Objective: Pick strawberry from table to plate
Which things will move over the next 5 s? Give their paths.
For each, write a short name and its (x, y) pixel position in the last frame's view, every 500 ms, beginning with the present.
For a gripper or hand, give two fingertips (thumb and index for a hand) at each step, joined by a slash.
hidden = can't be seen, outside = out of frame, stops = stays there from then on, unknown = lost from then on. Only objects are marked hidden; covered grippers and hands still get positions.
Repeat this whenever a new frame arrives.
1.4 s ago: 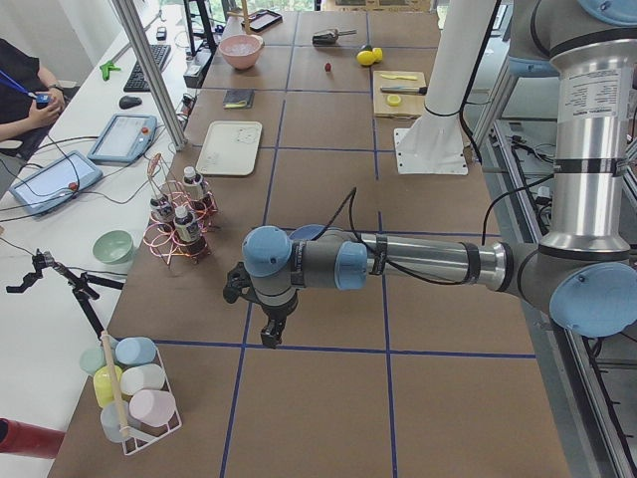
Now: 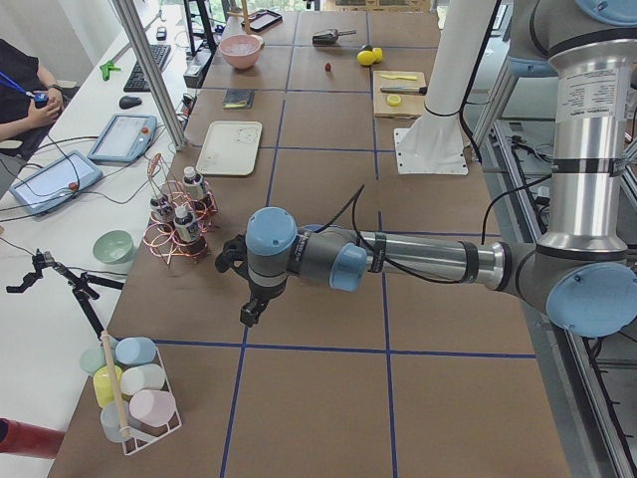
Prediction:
blue plate: (312, 251) (312, 251) (312, 251) (312, 251) (312, 251) (313, 249) (314, 247) (309, 217) (302, 175) (303, 149) (316, 145)
robot's left gripper: (253, 319)/(275, 291) (229, 287)/(258, 266) (264, 275)/(285, 252) (299, 280)/(307, 255) (311, 278)/(313, 260) (313, 283)/(315, 266) (312, 281)/(314, 271) (315, 251)/(315, 250) (296, 193)/(296, 191) (298, 159)/(298, 158) (309, 160)/(310, 159)

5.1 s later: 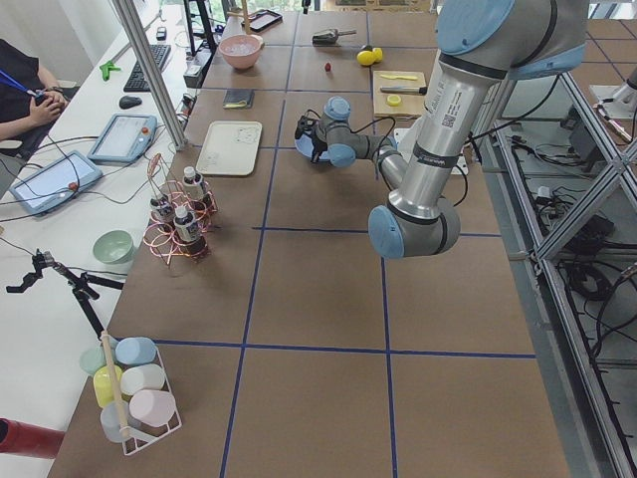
seated person's left hand: (33, 100)/(55, 99) (33, 97)/(54, 99) (33, 95)/(54, 98) (34, 94)/(53, 96) (34, 92)/(52, 94) (32, 92)/(51, 93) (31, 92)/(49, 93) (31, 93)/(48, 96) (32, 93)/(47, 99) (36, 90)/(51, 95) (47, 82)/(60, 83)
robot's left gripper: (312, 161)/(312, 160) (313, 164)/(313, 163) (313, 163)/(313, 162) (314, 163)/(315, 161) (305, 168)/(312, 152) (255, 174)/(272, 160) (231, 246)/(248, 222) (248, 317)/(265, 286) (264, 344)/(282, 310) stops
robot's right gripper: (306, 17)/(304, 11) (306, 17)/(304, 11) (306, 17)/(304, 11) (306, 17)/(304, 11) (306, 17)/(304, 11) (303, 18)/(300, 12) (305, 21)/(301, 15) (305, 24)/(301, 18) (305, 39)/(302, 33) (315, 60)/(312, 52) (326, 71)/(323, 62)

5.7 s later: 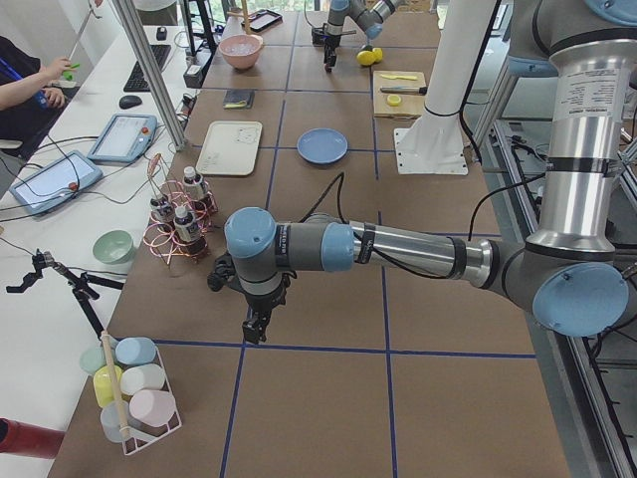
red strawberry: (327, 67) (324, 76) (320, 86) (320, 110) (321, 132) (322, 145) stops
seated person's left hand: (62, 70)/(74, 66) (45, 81)/(57, 82) (28, 91)/(40, 99) (29, 92)/(42, 100) (29, 88)/(43, 96) (24, 84)/(38, 93) (24, 86)/(37, 94) (24, 87)/(36, 94) (19, 86)/(30, 92) (25, 90)/(37, 97) (36, 97)/(48, 104)
seated person's right hand: (44, 90)/(47, 103) (51, 96)/(53, 107) (58, 103)/(59, 112) (62, 98)/(67, 107) (63, 97)/(69, 105) (60, 101)/(66, 109) (58, 102)/(64, 110) (57, 104)/(63, 112) (57, 104)/(63, 112) outside outside
white-shirted person's left hand: outside outside (94, 34)/(102, 41) (97, 36)/(106, 44) (106, 40)/(112, 49) (118, 47)/(119, 56) (125, 71)/(132, 79) (131, 91)/(143, 99) stops
robot's right gripper: (328, 75)/(325, 67) (326, 74)/(325, 70) (318, 85)/(317, 82) (318, 123)/(318, 119) (321, 148)/(322, 143) (319, 150)/(320, 145) (318, 151)/(320, 141) (305, 134)/(307, 121) (286, 81)/(286, 70) (299, 36)/(294, 26) (323, 16)/(320, 7)

